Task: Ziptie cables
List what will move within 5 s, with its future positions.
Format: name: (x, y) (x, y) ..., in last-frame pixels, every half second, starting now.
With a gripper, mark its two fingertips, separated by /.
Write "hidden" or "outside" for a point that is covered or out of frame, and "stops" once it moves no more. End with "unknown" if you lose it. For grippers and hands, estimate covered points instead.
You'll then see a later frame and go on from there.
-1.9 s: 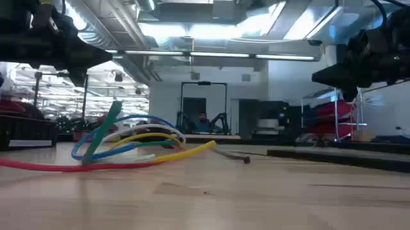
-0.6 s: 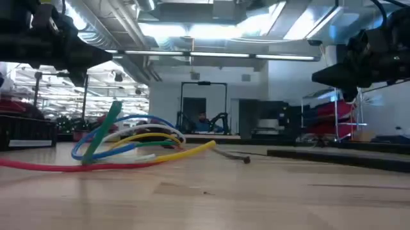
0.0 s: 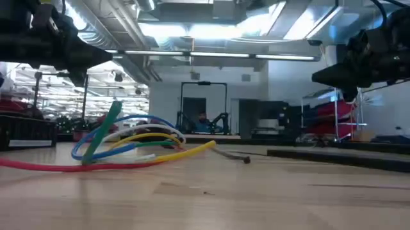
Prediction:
black zip tie: (227, 155) (227, 155) (227, 155) (227, 155) (227, 155) (227, 155) (227, 155) (227, 155) (218, 152) (204, 126) (212, 65)
left gripper: (112, 57)/(110, 55) (112, 45)/(109, 43) (111, 32)/(108, 31) (123, 13)/(119, 14) (186, 15)/(175, 16) (222, 33)/(208, 34) (221, 74)/(207, 75) (220, 116)/(206, 116) (218, 144)/(207, 143) (224, 121)/(220, 120) (237, 53)/(234, 53)
right gripper: (312, 77)/(313, 79) (312, 77)/(313, 79) (312, 77)/(313, 79) (312, 77)/(313, 79) (312, 77)/(313, 79) (312, 79)/(313, 82) (312, 85)/(313, 88) (312, 91)/(313, 94) (312, 95)/(313, 98) (309, 77)/(311, 80) (292, 36)/(295, 39)

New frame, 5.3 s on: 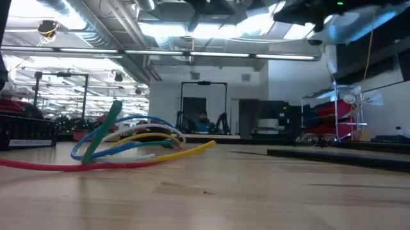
black zip tie: (227, 19) (225, 10) (221, 10) (217, 10) (213, 10) (212, 8) (211, 8) (213, 6) (215, 3) hidden hidden
left gripper: (235, 11)/(233, 11) (237, 1)/(234, 0) (234, 0)/(231, 0) (231, 0)/(228, 0) (228, 0)/(225, 0) (228, 1)/(225, 1) (227, 3)/(224, 3) (229, 4)/(226, 3) (231, 5)/(228, 4) outside outside
right gripper: (273, 16)/(276, 19) (233, 15)/(240, 19) (227, 11)/(234, 15) (220, 6)/(228, 11) (213, 1)/(222, 8) (210, 2)/(217, 7) (208, 5)/(214, 7) (204, 4)/(208, 6) (202, 3)/(205, 4) outside outside

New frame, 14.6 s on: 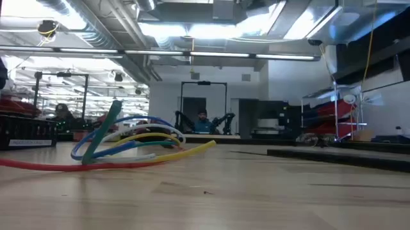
black zip tie: hidden hidden hidden hidden hidden hidden hidden (256, 10) (258, 19) (258, 20) (261, 25)
right gripper: outside outside outside outside outside outside outside (248, 6)/(250, 8) (256, 17)/(258, 19) (255, 13)/(257, 16) (254, 23)/(256, 25)

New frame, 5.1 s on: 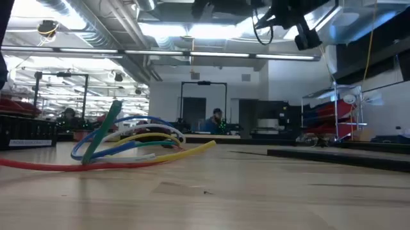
black zip tie: (262, 27) (259, 27) (255, 32) (251, 37) (248, 40) (253, 40) (255, 41) (252, 41) (248, 35) (240, 18) (237, 13)
left gripper: (252, 14)/(250, 13) (248, 20)/(245, 20) (246, 17)/(244, 16) (245, 13)/(242, 13) (242, 8)/(239, 7) (237, 1)/(234, 0) outside outside outside outside outside
right gripper: (254, 26)/(256, 28) (254, 23)/(256, 27) (259, 24)/(261, 30) (265, 25)/(267, 34) (263, 22)/(266, 33) (246, 11)/(249, 21) (242, 13)/(244, 24) (237, 15)/(240, 27) (233, 9)/(236, 19) (233, 2)/(237, 8) (233, 0)/(237, 4)

